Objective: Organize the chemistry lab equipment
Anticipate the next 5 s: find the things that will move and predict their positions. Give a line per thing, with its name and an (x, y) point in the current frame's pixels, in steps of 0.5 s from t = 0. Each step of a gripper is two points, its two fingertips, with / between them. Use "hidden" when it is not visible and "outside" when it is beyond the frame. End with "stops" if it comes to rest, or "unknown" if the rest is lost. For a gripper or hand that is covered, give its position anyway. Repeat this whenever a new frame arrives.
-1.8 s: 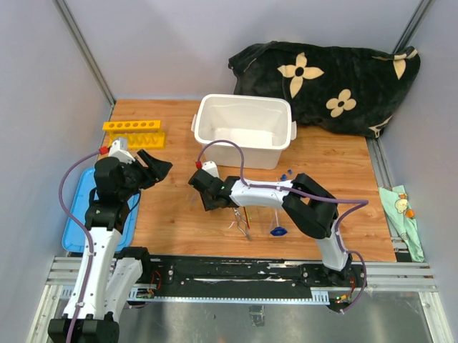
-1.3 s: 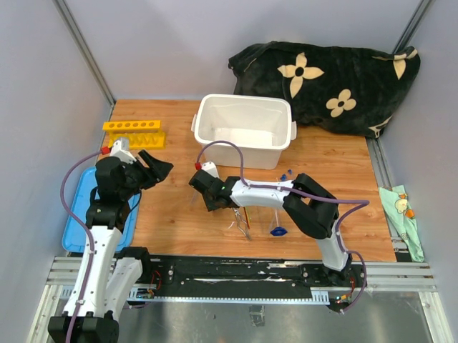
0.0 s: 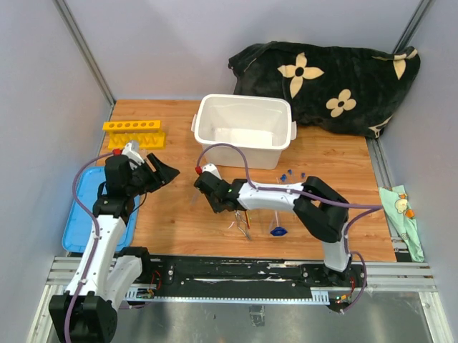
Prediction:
clear glass test tube: hidden (203, 187) (200, 184) (200, 184) (200, 184) (199, 184) (198, 184) (192, 176) (180, 160) hidden hidden
robot's left gripper: (168, 177)/(178, 171) (182, 179)/(189, 175) (192, 179)/(197, 176) (196, 181)/(200, 178) (196, 181)/(200, 178) (197, 181)/(200, 178) (198, 180)/(200, 179) (196, 180)/(197, 179) (175, 152)/(178, 151) (140, 133)/(143, 132) (134, 128)/(136, 127)
robot's right gripper: (216, 205)/(217, 204) (213, 200)/(214, 199) (210, 197)/(211, 196) (208, 193)/(208, 193) (206, 193)/(207, 193) (205, 194)/(206, 193) (205, 194)/(206, 194) (202, 197)/(208, 193) (218, 198)/(224, 194) (234, 200)/(239, 197) (235, 199)/(241, 195)

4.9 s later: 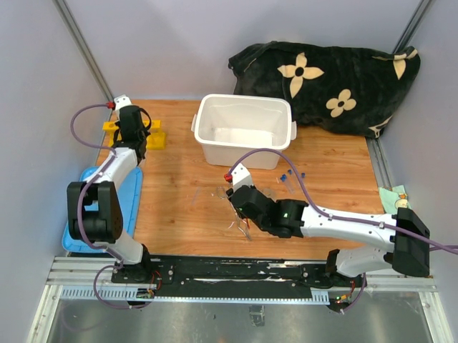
robot's left gripper: (134, 129)/(136, 128) (133, 115)/(135, 114) (133, 116)/(135, 115) (133, 117)/(136, 116) (134, 119)/(137, 118) (134, 119)/(137, 118) (134, 119)/(137, 118) (134, 119)/(136, 118) (134, 119)/(136, 118) (133, 116)/(135, 115) (134, 120)/(137, 119)

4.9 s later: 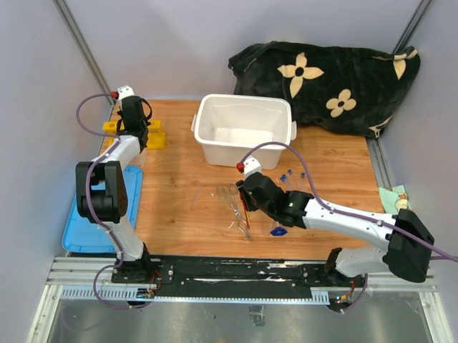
robot's left gripper: (134, 119)/(136, 118) (135, 122)/(137, 121) (135, 123)/(138, 122) (135, 127)/(142, 124) (134, 123)/(146, 117) (143, 133)/(155, 125) (133, 143)/(148, 135) (139, 151)/(153, 144) (141, 152)/(155, 145) (143, 154)/(157, 147) (147, 158)/(160, 150)
robot's right gripper: (242, 196)/(248, 193) (243, 195)/(249, 192) (244, 196)/(249, 193) (245, 195)/(250, 192) (244, 196)/(249, 193) (220, 191)/(229, 187) (176, 201)/(185, 198) (192, 205)/(202, 204) (190, 197)/(199, 197) (190, 199)/(198, 198) (196, 200)/(199, 200)

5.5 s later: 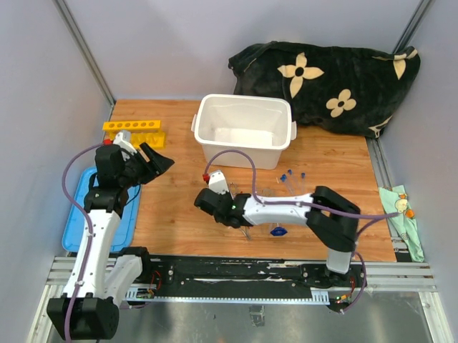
clear glass test tube: hidden hidden hidden hidden hidden hidden hidden hidden (198, 186) (185, 170) (162, 144)
robot's left gripper: (161, 168)/(172, 160) (180, 177)/(189, 171) (191, 182)/(198, 178) (197, 186)/(202, 184) (199, 188)/(203, 186) (199, 188)/(202, 186) (200, 188)/(202, 186) (200, 187)/(201, 187) (198, 186)/(200, 185) (182, 154)/(184, 154) (151, 136)/(153, 135)
robot's right gripper: (220, 210)/(221, 209) (212, 206)/(213, 205) (207, 203)/(208, 202) (208, 201)/(208, 200) (207, 199)/(208, 199) (207, 199)/(208, 198) (207, 199)/(208, 199) (207, 199)/(207, 199) (204, 203)/(212, 197) (227, 205)/(234, 199) (252, 203)/(260, 198)

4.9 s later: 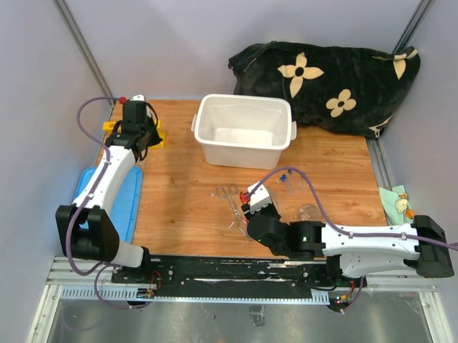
clear glass test tube: (162, 144) hidden hidden hidden hidden hidden hidden hidden hidden (152, 133) (152, 133)
robot's left gripper: (154, 137)/(156, 137) (144, 127)/(146, 127) (143, 118)/(145, 117) (143, 118)/(146, 118) (143, 121)/(146, 120) (144, 122)/(147, 122) (146, 125)/(149, 124) (146, 130)/(154, 127) (156, 126)/(168, 121) (175, 160)/(185, 158) (178, 167)/(188, 167)
robot's right gripper: (250, 204)/(258, 199) (268, 194)/(277, 191) (272, 193)/(282, 190) (274, 191)/(283, 188) (274, 190)/(283, 188) (275, 190)/(284, 188) (276, 190)/(286, 187) (277, 190)/(286, 188) (287, 186)/(301, 183) (316, 168)/(330, 169) (301, 178)/(311, 179)

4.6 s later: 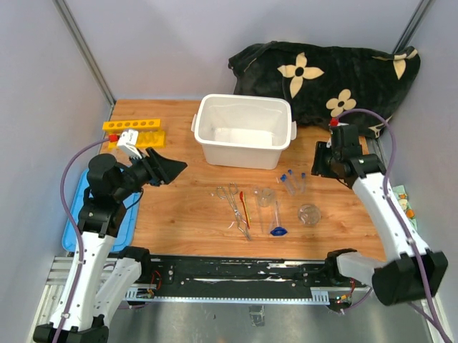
blue-capped test tube: (303, 182) (303, 182) (303, 182) (303, 182) (303, 182) (300, 180) (298, 170) (279, 171) (243, 185) (208, 199) (201, 195)
robot's left gripper: (176, 163)/(186, 162) (178, 165)/(188, 165) (179, 164)/(189, 162) (180, 162)/(190, 160) (181, 162)/(190, 160) (181, 162)/(190, 160) (185, 156)/(195, 153) (186, 156)/(195, 155) (187, 164)/(196, 163) (190, 168)/(198, 167) (193, 181)/(200, 181)
robot's right gripper: (313, 170)/(325, 172) (303, 176)/(312, 177) (306, 184)/(312, 186) (305, 182)/(311, 184) (300, 185)/(306, 186) (305, 186)/(305, 186) (304, 171)/(304, 171) (273, 210)/(273, 210) (240, 203)/(240, 202) (208, 203)/(208, 202) (201, 194)/(202, 193)

